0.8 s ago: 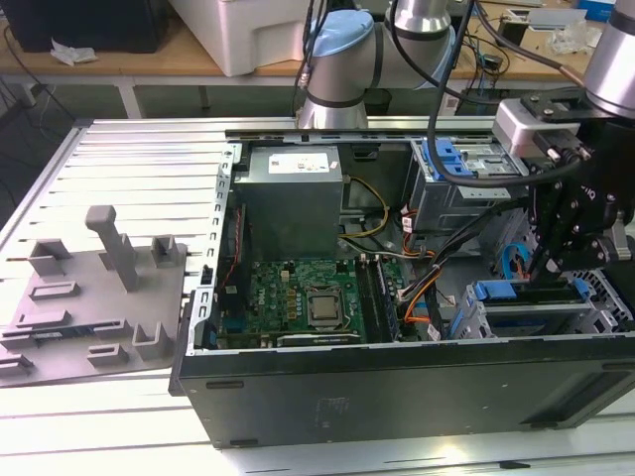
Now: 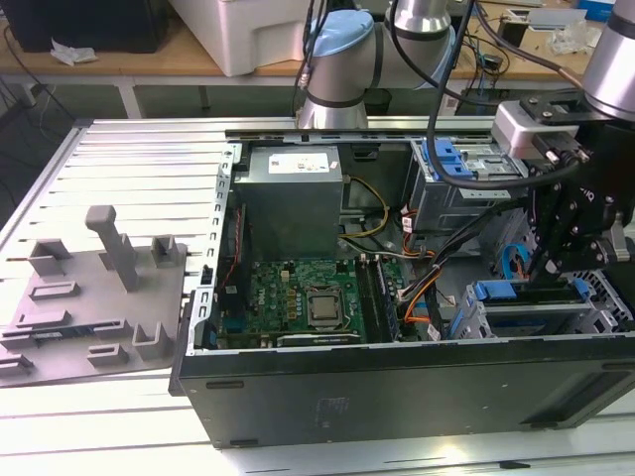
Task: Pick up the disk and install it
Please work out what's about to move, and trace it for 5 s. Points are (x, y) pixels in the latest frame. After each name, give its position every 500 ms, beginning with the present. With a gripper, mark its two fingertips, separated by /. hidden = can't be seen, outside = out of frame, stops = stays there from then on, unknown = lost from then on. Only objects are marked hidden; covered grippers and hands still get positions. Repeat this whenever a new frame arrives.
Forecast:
gripper: (539, 274)/(541, 279) (538, 275)/(541, 279) (538, 275)/(541, 280) (538, 276)/(540, 281) (537, 277)/(540, 281) (537, 277)/(540, 282) (537, 277)/(540, 282) (537, 277)/(540, 282) (534, 272)/(543, 287) (535, 264)/(544, 279) (530, 255)/(539, 270)

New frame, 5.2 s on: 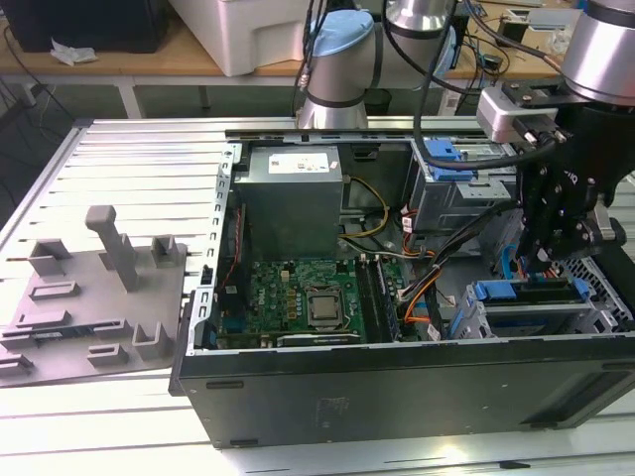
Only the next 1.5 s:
gripper: (526, 254)/(535, 268) (512, 242)/(520, 256) (495, 230)/(501, 242) (483, 236)/(483, 236)

